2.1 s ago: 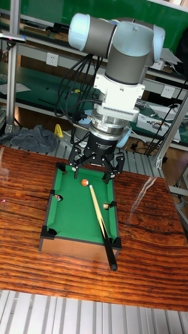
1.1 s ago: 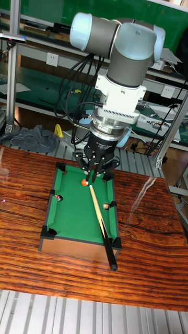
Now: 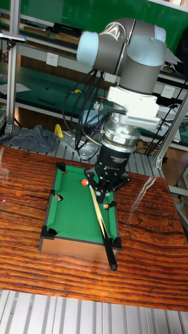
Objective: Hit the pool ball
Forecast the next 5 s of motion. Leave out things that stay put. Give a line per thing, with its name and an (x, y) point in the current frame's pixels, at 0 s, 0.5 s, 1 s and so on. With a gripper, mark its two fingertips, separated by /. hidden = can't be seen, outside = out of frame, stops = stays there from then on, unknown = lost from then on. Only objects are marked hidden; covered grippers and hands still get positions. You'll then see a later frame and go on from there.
black two-finger gripper: (99, 203)/(101, 203) (108, 209)/(111, 209) (111, 210)/(113, 211) (108, 209)/(110, 210) (105, 207)/(108, 207) (102, 203)/(104, 204) (103, 204)/(105, 204) (107, 207)/(109, 208) (110, 213)/(112, 213) (111, 220)/(113, 220) (111, 227)/(114, 228)

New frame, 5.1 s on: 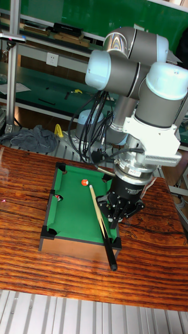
orange striped pool ball: (85, 183) (85, 183) (85, 183) (85, 183) (85, 183) (85, 183) (85, 183) (85, 183) (85, 183) (83, 181) (77, 177)
black two-finger gripper: (112, 228)/(114, 229) (113, 235)/(116, 235) (116, 241)/(118, 242) (117, 247)/(120, 248) (109, 247)/(124, 248) (106, 249)/(123, 250) (104, 251)/(121, 252) (103, 254)/(119, 253) (102, 256)/(117, 256) (103, 259)/(116, 258) (105, 260)/(116, 259)

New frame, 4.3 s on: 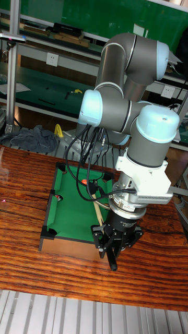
wooden pool cue with black handle: (103, 228) (103, 228) (103, 229) (105, 229) (107, 230) (110, 230) (110, 227) (110, 224) (109, 221) (107, 218) (106, 216)
orange striped pool ball: (85, 183) (79, 179) (74, 175) (71, 174) stops
black two-finger gripper: (102, 258)/(116, 257) (104, 259)/(116, 259) (107, 261)/(117, 260) (111, 262)/(120, 261) (116, 263)/(124, 262) (122, 263)/(129, 262) (124, 260)/(132, 258) (126, 256)/(133, 254) (124, 252)/(131, 250) (122, 248)/(129, 246) (119, 245)/(127, 243)

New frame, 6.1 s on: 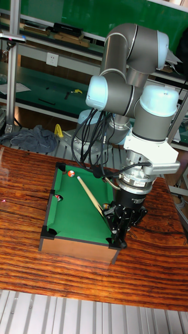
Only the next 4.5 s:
wooden pool cue with black handle: (101, 212) (100, 210) (98, 208) (96, 208) (95, 207) (94, 205) (94, 206) (95, 208) stops
orange striped pool ball: (71, 174) (71, 173) (70, 173) (68, 172) (67, 172) hidden hidden hidden hidden hidden
black two-finger gripper: (115, 241)/(122, 239) (114, 239)/(121, 237) (112, 236)/(119, 235) (110, 235)/(117, 233) (108, 234)/(115, 232) (107, 232)/(114, 230) (107, 232)/(115, 230) (108, 232)/(117, 230) (105, 235)/(122, 232) (117, 238)/(120, 238)

